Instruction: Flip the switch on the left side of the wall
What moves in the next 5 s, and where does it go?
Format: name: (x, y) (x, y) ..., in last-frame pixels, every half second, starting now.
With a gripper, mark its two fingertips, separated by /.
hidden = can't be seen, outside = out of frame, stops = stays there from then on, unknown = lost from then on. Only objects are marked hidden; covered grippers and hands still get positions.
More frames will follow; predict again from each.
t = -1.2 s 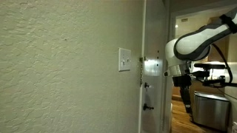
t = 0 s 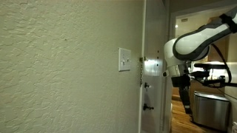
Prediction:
black robot gripper: (188, 113)/(190, 111) (179, 109)/(181, 108) (160, 99)/(164, 97) (142, 88)/(148, 86) (137, 83)/(145, 81) (133, 77)/(141, 76) (129, 71)/(138, 70) (125, 63)/(133, 64) (122, 61)/(130, 62) (122, 61)/(126, 63) (125, 59)/(127, 61)

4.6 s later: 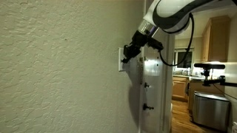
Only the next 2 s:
black robot gripper: (123, 61)/(125, 63) (126, 59)/(128, 60) (128, 57)/(130, 58) (133, 64)/(136, 64) (139, 78)/(144, 77)

